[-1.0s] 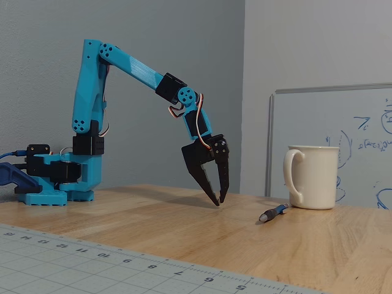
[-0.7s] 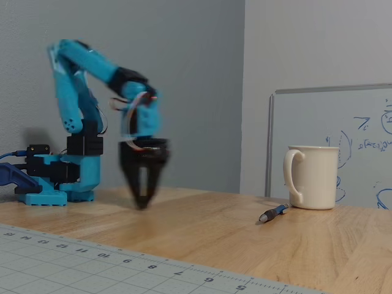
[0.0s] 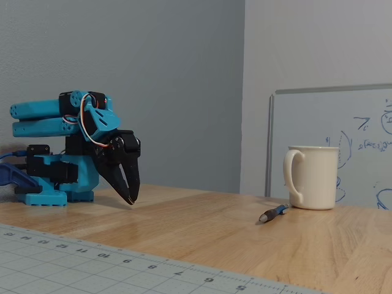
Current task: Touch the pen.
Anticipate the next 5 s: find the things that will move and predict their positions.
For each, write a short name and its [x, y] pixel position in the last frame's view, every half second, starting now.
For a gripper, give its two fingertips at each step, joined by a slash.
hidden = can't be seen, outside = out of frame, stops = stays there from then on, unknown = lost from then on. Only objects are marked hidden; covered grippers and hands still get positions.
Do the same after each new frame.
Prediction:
blue and black pen: [274, 213] [274, 213] [274, 213] [274, 213] [274, 213] [274, 213] [287, 215] [287, 219] stops
black gripper: [131, 204]/[134, 202] [136, 203]/[139, 200] [156, 175]/[159, 170] [217, 156]/[220, 153] [260, 200]/[263, 196] [271, 205]/[274, 202] [267, 211]/[272, 209] [267, 213]/[272, 212] [266, 215]/[272, 213] [271, 209]/[275, 206] [270, 210]/[274, 206]

